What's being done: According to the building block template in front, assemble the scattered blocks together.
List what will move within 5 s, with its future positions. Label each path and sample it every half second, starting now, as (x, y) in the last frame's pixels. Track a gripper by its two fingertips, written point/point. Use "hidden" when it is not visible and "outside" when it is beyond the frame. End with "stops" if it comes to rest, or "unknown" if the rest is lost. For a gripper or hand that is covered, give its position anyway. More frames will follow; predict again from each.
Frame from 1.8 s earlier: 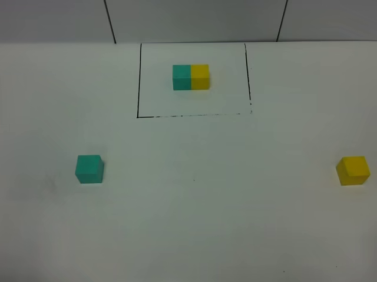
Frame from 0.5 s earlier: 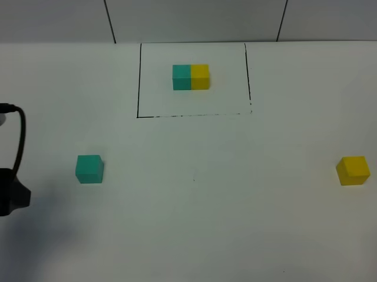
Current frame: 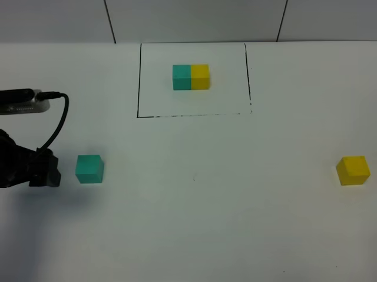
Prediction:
teal cube: (90, 169) (90, 169) (90, 169) (90, 169) (90, 169) (87, 169) (98, 154) (140, 144) (175, 135) (182, 142) (185, 150)
left gripper: (8, 186)/(57, 184) (31, 160)/(82, 159) (40, 165)/(90, 164) (50, 169)/(97, 169) (59, 174)/(105, 175) (71, 176)/(97, 177) (84, 155)/(105, 163) (130, 143)/(150, 154) (170, 134)/(174, 154) (175, 140)/(176, 161) (178, 147)/(179, 169)

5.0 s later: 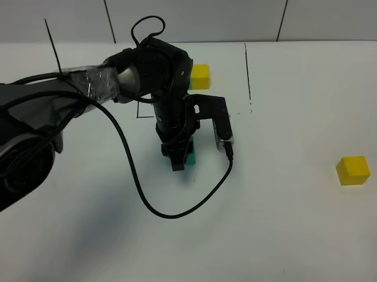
left gripper: (178, 147)/(178, 169) (179, 143)/(180, 169) (180, 138)/(182, 169) (158, 129)/(164, 157) (120, 116)/(134, 136) (95, 108)/(114, 122) outside outside outside outside outside

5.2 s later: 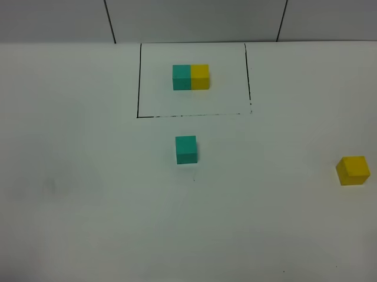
right gripper: outside outside outside outside outside (351, 178)/(376, 176) (334, 167)/(376, 165) (338, 168)/(376, 164) (334, 175)/(376, 170) (330, 182)/(376, 175) (329, 185)/(371, 178)

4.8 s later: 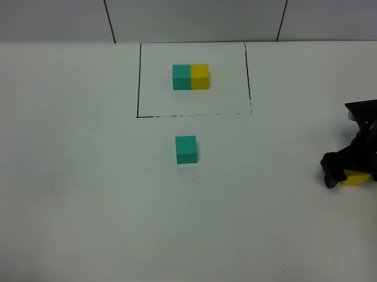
yellow cube: (353, 170) hidden hidden (255, 140) (224, 143) (216, 146) (210, 147) (207, 149) stops
right gripper: (329, 186)/(376, 179) (330, 185)/(359, 176) (314, 178)/(325, 163) (264, 164)/(262, 140) (237, 161)/(232, 139) (227, 165)/(223, 143) (220, 167)/(217, 145) (218, 169)/(215, 146) (216, 169)/(214, 147) (215, 170)/(214, 147) (210, 169)/(212, 140)

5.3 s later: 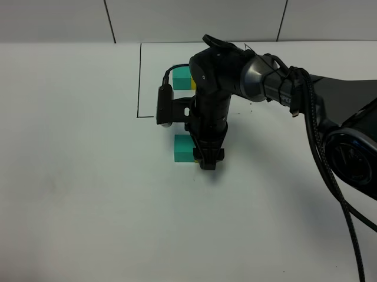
right gripper: (207, 168)/(210, 136) (264, 138)/(267, 111) (321, 108)/(324, 85) outside outside outside outside outside outside outside outside

